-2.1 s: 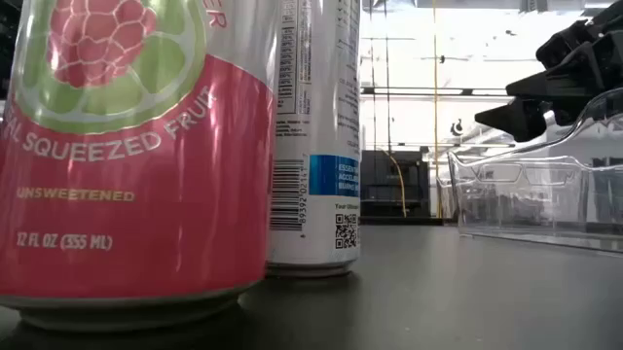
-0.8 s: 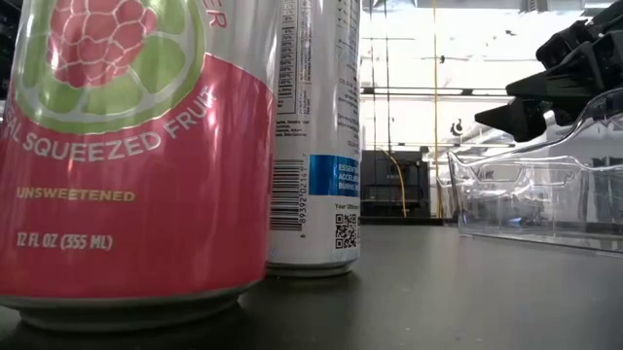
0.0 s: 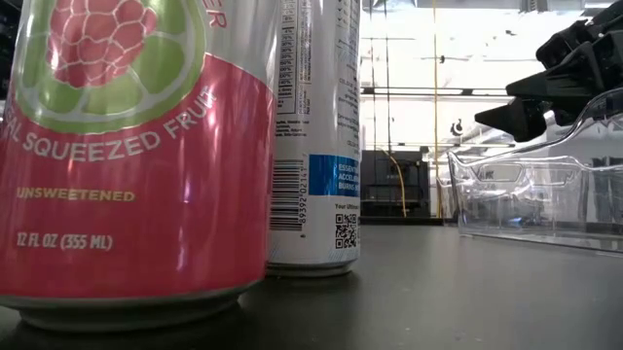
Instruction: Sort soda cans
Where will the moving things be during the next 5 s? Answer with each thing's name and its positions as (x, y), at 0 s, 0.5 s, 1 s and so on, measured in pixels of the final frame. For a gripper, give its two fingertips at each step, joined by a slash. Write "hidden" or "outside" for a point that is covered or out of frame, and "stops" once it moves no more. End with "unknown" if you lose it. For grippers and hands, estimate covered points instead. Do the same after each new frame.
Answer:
robot's left gripper: (161, 67)/(110, 29) (161, 67)/(110, 29) (160, 67)/(110, 29) (160, 67)/(110, 29) (161, 62)/(111, 23) (162, 58)/outside (170, 76)/(150, 17) (171, 58)/(168, 10) (186, 87)/(198, 75) (181, 118)/(199, 109) (163, 151)/(182, 145)

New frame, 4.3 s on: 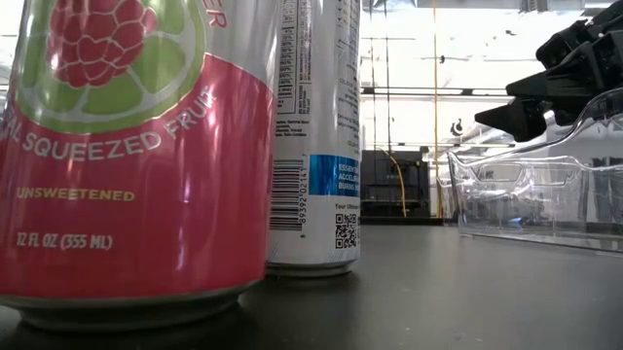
robot's left gripper: (189, 114)/(203, 106) (168, 139)/(186, 131) (156, 168)/(174, 163) (161, 175)/(170, 173) (149, 174)/(155, 173) (145, 159)/(146, 159) (143, 155)/(143, 155) (146, 158)/(152, 157) (141, 167)/(149, 166) (135, 172)/(140, 172) (134, 174)/(134, 174)

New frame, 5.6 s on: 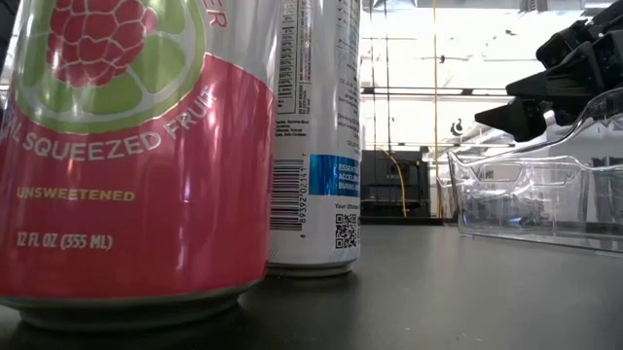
robot's left gripper: (135, 153)/(135, 153) (137, 138)/(137, 138) (152, 130)/(152, 130) (177, 129)/(177, 129) (174, 121)/(174, 121) (160, 144)/(160, 144) (101, 123)/(101, 123) (119, 145)/(121, 145) (117, 137)/(121, 136) (126, 135)/(130, 134) (127, 135)/(131, 134)

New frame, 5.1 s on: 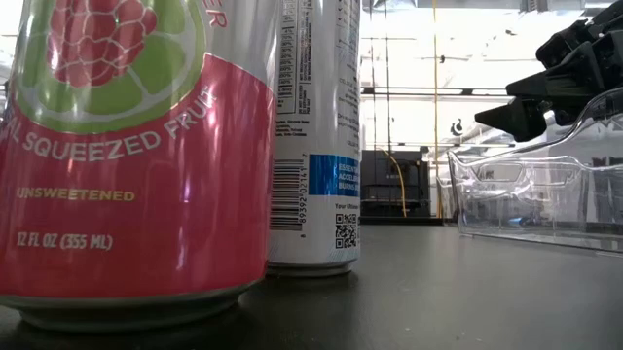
robot's left gripper: (128, 134)/(133, 133) (128, 133)/(138, 130) (125, 114)/(149, 106) (177, 57)/(191, 42) (170, 41)/(177, 23) (164, 36)/(172, 16) (171, 30)/(178, 9) (189, 22)/(188, 2) (197, 39)/(194, 24) (168, 56)/(164, 44) (190, 25)/(187, 9)
robot's right gripper: (506, 88)/(475, 115) (506, 88)/(475, 115) (506, 88)/(475, 115) (506, 88)/(475, 115) (506, 88)/(475, 115) (506, 83)/(475, 116) (498, 58)/(473, 107) (478, 6)/(465, 51) (428, 48)/(457, 82) (513, 66)/(563, 83) (595, 159)/outside

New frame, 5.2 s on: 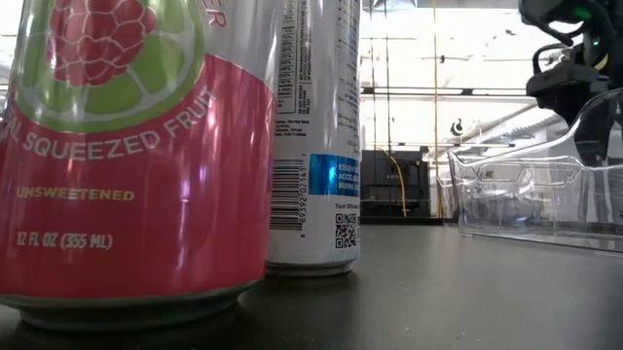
clear plastic bin: (555, 188) (544, 184) (506, 176) (440, 171) (401, 170) (383, 166) (376, 163) (397, 178) stops
robot's left gripper: (195, 20)/(193, 3) (196, 17)/outside (186, 7)/outside outside outside outside outside outside outside outside outside
robot's right gripper: (595, 168)/outside (604, 171)/(606, 171) (513, 175)/(513, 175) (444, 162)/(444, 162) (420, 162)/(420, 162) (411, 156)/(411, 156) (405, 154)/(408, 155) (399, 145)/(414, 152) (431, 109)/(444, 116) (467, 135)/(478, 138) (509, 160)/(521, 160)

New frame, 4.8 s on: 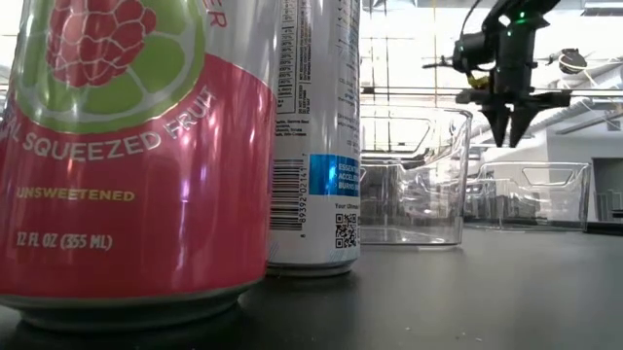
clear plastic bin: (528, 196) (528, 196) (528, 196) (528, 196) (519, 196) (540, 188) (561, 178) (569, 173) (568, 173) (561, 179) (560, 180)
robot's right gripper: (496, 150)/(507, 150) (508, 165)/(519, 165) (454, 164)/(464, 167) (455, 192)/(466, 193) (454, 199)/(454, 199) (443, 193)/(443, 193) (454, 184)/(454, 184) (451, 180)/(452, 180) (446, 180)/(448, 181) (436, 177)/(447, 181) (434, 177)/(451, 182)

